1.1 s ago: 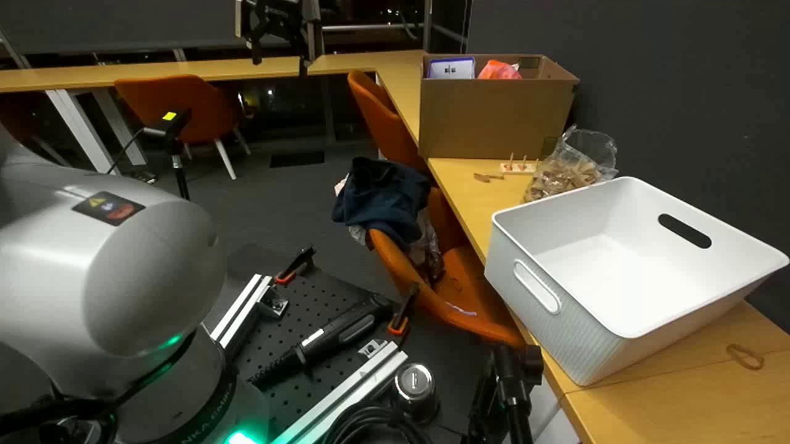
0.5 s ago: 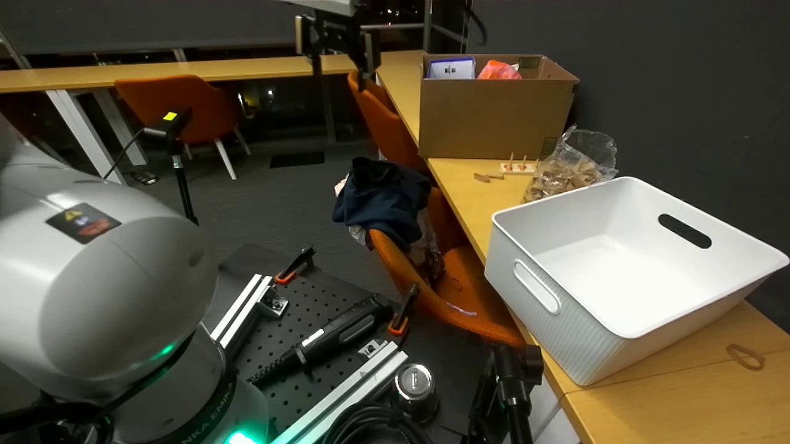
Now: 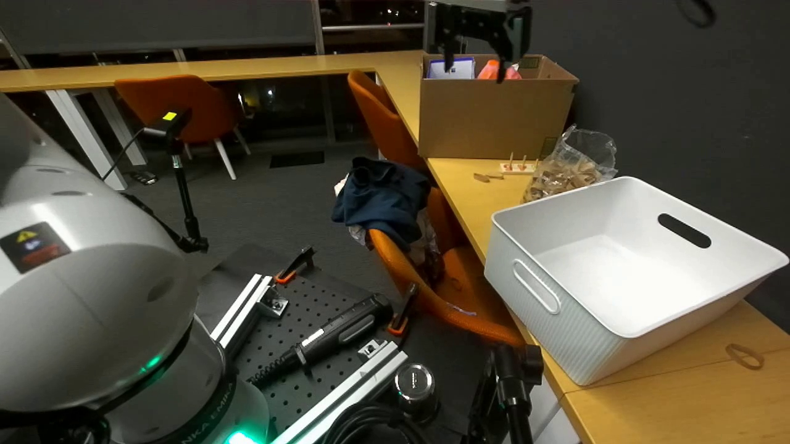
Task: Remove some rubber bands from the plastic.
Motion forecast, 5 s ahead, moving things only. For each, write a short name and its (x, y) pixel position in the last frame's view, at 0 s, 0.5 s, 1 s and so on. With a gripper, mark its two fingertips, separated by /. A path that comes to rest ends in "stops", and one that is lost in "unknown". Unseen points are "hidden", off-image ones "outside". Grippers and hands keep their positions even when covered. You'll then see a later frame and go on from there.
gripper: (504, 80)/(456, 70) (572, 117)/(543, 111) (577, 106)/(576, 106) (608, 132)/(608, 132) (586, 149)/(585, 149) (563, 167)/(563, 167) (563, 175)/(557, 173) (577, 185)/(555, 176) (564, 195)/(545, 187) (558, 189)/(556, 188) (570, 170)/(568, 169)

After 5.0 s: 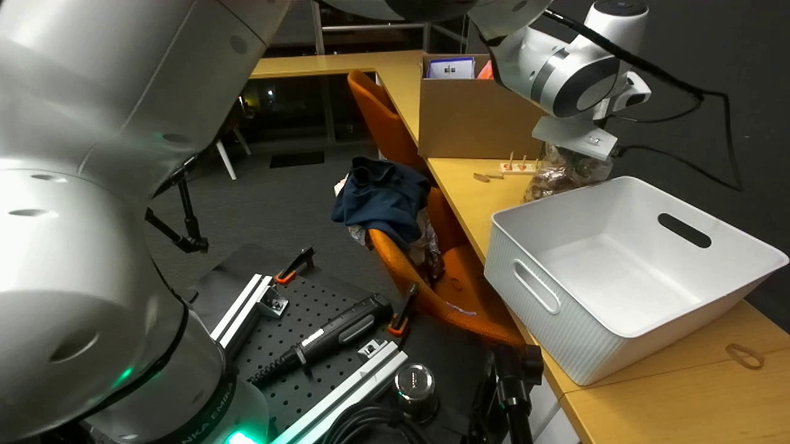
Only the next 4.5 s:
bunch of tan rubber bands: (569, 178) (585, 137) (558, 113) (508, 97) (488, 144) (487, 180) (493, 187) (494, 192) (491, 199) (491, 199)
gripper: (570, 170)/(568, 169) (589, 136)/(587, 135) (581, 71)/(579, 71) (508, 77)/(506, 76) (484, 152)/(483, 151) (488, 182)/(487, 182) (489, 178)/(485, 178) (511, 175)/(489, 174) (543, 137)/(508, 137) (546, 117)/(508, 116)

